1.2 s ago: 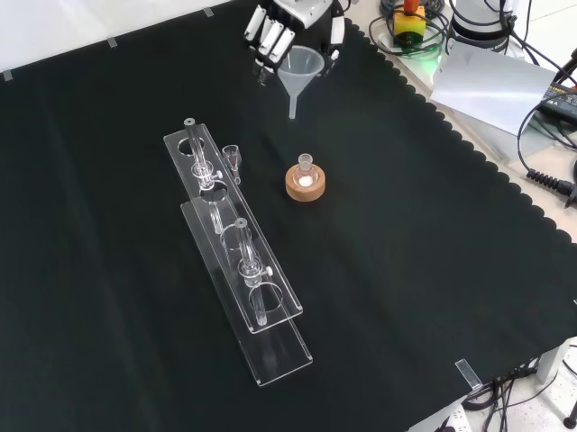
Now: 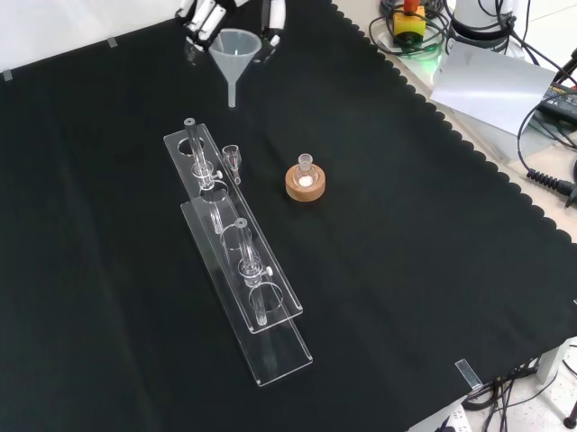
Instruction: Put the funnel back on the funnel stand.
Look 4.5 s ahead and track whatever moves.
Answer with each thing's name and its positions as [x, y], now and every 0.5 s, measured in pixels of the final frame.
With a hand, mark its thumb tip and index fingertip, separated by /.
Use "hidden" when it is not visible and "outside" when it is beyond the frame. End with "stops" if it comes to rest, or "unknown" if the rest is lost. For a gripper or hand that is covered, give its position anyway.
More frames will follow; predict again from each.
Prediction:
translucent plastic funnel: [234, 57] [198, 69] [182, 86] [179, 98] [179, 107] [179, 115] [181, 124] [183, 131] stops
white five-fingered robot hand: [258, 61]/[193, 62] [223, 74]/[158, 76] [207, 90]/[141, 94] [204, 101]/[139, 108] [204, 110]/[139, 118] [204, 119]/[140, 128] [208, 120]/[140, 131] [216, 119]/[143, 129] [237, 102]/[159, 106] [256, 82]/[176, 79]

